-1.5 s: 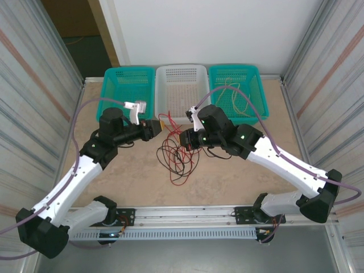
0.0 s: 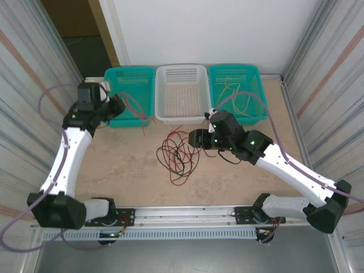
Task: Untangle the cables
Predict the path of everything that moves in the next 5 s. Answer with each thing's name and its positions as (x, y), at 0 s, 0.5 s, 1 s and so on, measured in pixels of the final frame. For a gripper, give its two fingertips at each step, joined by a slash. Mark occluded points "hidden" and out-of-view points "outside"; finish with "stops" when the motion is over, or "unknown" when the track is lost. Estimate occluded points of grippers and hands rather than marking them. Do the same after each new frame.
red cable: (135, 111) (134, 107) (133, 103) stops
black cable: (181, 151) (181, 151) (181, 151) (181, 151) (181, 151) (181, 151) (180, 144) (178, 136) (178, 124) (183, 97) (188, 80)
robot's left gripper: (123, 105)/(124, 105) (115, 92)/(124, 85) (140, 124)/(148, 122) (153, 153)/(160, 153) (156, 153)/(162, 153) (158, 152)/(166, 152) (160, 147)/(168, 148) (163, 145)/(172, 145) (164, 147)/(173, 148) (164, 148)/(173, 149) (159, 153)/(168, 153)
robot's right gripper: (190, 138)/(201, 138) (185, 145)/(196, 144) (193, 148)/(202, 148) (213, 155)/(221, 157) (210, 156)/(212, 157) (198, 144)/(198, 144) (194, 134)/(195, 134) (201, 125)/(201, 125) (209, 108)/(209, 108) (212, 76)/(212, 76) (212, 53)/(212, 53)

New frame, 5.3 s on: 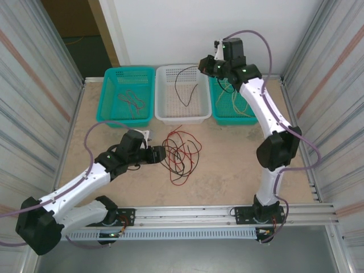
black cable: (185, 85) (184, 92) stops
black cable: (179, 159) (179, 159) (179, 159) (179, 159) (179, 159) (176, 153) (181, 139) (189, 126) stops
red cable: (179, 161) (179, 161) (179, 161) (179, 161) (179, 161) (175, 159) (172, 158) stops
robot's left gripper: (157, 153)/(166, 153) (153, 154)/(162, 152) (152, 156)/(160, 154) (152, 157)/(159, 155) (152, 157)/(159, 155) (157, 156)/(165, 155) (167, 151)/(177, 155) (172, 144)/(183, 154) (177, 141)/(187, 155) (185, 152)/(189, 158) (183, 151)/(183, 151)
robot's right gripper: (200, 65)/(200, 65) (200, 73)/(206, 77) (185, 131)/(194, 131) (194, 150)/(201, 151) (199, 152)/(199, 152) (187, 146)/(187, 146) (186, 126)/(186, 126) (195, 113)/(196, 113) (192, 113)/(192, 113) (191, 111)/(191, 111) (197, 111)/(198, 111)

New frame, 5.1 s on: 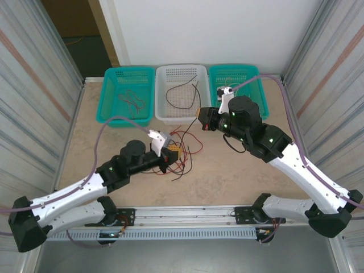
black cable: (188, 126) (189, 125) (189, 120) (195, 95) (192, 83) (188, 90) (189, 96) stops
robot's left gripper: (181, 150)/(182, 151) (175, 144)/(175, 145) (166, 140)/(171, 144) (142, 145)/(158, 147) (133, 156)/(146, 152) (137, 161)/(150, 157) (142, 162)/(153, 158) (146, 164)/(154, 161) (145, 164)/(152, 161) stops
robot's right gripper: (199, 110)/(199, 110) (204, 111)/(204, 111) (200, 109)/(200, 109) (209, 74)/(210, 74) (210, 46)/(211, 47) (200, 74)/(204, 77) (191, 104)/(198, 106) (177, 153)/(183, 152) (174, 155)/(179, 155) (170, 154)/(175, 154) (172, 155)/(174, 155)

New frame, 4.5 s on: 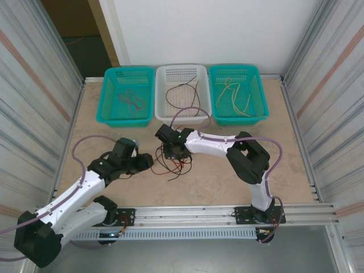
red cable: (178, 146) (178, 148) (177, 150) (177, 153) (178, 154) (179, 155) (179, 154) (179, 150) (178, 142) (177, 134) (175, 129)
robot's left gripper: (145, 165)/(152, 162) (145, 166)/(152, 163) (147, 164)/(155, 161) (159, 152)/(166, 147) (168, 148)/(172, 143) (170, 147)/(171, 146) (170, 145)/(170, 145) (169, 142)/(169, 142) (171, 143)/(171, 143) (169, 148)/(172, 147) (172, 148)/(173, 149)
robot's right gripper: (170, 154)/(174, 154) (172, 155)/(174, 155) (175, 148)/(175, 148) (176, 148)/(176, 148) (165, 154)/(165, 154) (161, 157)/(161, 157) (171, 147)/(183, 144) (176, 138)/(187, 143) (176, 134)/(176, 135) (181, 123)/(181, 123) (182, 121)/(182, 121)

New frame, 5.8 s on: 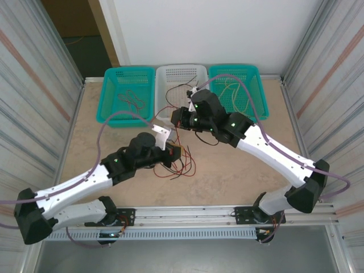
red cable: (172, 125) (173, 126) (176, 123) (173, 124) (171, 125) (170, 128) (147, 113) (143, 102) (140, 99) (137, 98) (135, 98)
robot's left gripper: (183, 150)/(183, 150) (177, 153)/(185, 158) (168, 144)/(177, 149) (176, 140)/(180, 143) (176, 139)/(177, 140) (175, 138)/(175, 139) (141, 97)/(142, 98) (135, 84)/(142, 85) (134, 97)/(143, 97) (138, 133)/(147, 132) (144, 165)/(151, 163)
robot's right gripper: (172, 117)/(173, 117) (177, 118)/(177, 118) (182, 114)/(182, 114) (175, 120)/(176, 120) (174, 119)/(174, 119) (174, 116)/(181, 118) (210, 130)/(219, 133) (205, 136)/(214, 138) (198, 139)/(207, 141) (181, 137)/(188, 137) (176, 160)/(182, 161)

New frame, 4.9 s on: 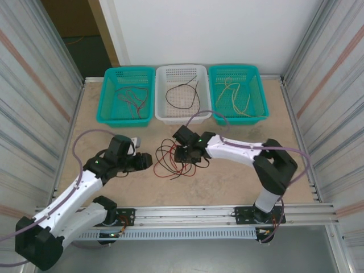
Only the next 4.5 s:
red cable: (175, 161) (175, 161) (175, 161) (175, 161) (175, 161) (175, 161) (175, 161) (175, 161) (172, 155) (169, 150)
robot's left gripper: (145, 162)/(152, 161) (142, 165)/(149, 163) (142, 158)/(148, 156) (141, 160)/(147, 158) (142, 162)/(148, 160) (143, 161)/(151, 159) (144, 160)/(152, 158) (144, 160)/(151, 158) (150, 151)/(158, 150) (150, 143)/(157, 142)
robot's right gripper: (178, 158)/(185, 158) (172, 162)/(177, 162) (173, 154)/(178, 154) (175, 142)/(181, 143) (177, 133)/(178, 133) (173, 135)/(181, 136) (187, 157)/(194, 157) (193, 164)/(195, 163) (183, 152)/(183, 152) (183, 137)/(183, 137)

